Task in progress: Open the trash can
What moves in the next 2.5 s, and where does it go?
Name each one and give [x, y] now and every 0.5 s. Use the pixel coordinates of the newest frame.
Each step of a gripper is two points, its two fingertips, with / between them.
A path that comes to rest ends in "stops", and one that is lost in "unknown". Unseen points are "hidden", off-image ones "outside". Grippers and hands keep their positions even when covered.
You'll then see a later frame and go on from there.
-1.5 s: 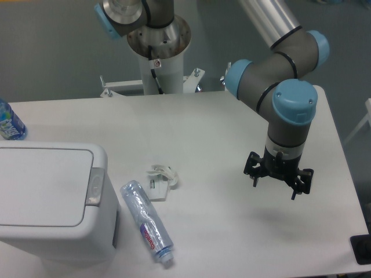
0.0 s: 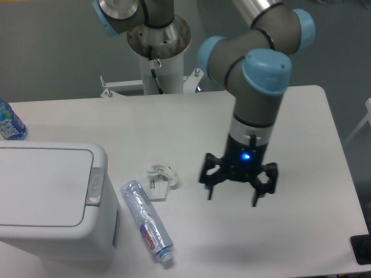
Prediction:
black two-finger gripper: [209, 199]/[254, 206] [168, 196]/[215, 205] [127, 193]/[176, 203] [114, 193]/[163, 204] [122, 196]/[172, 208] [130, 199]/[180, 211]

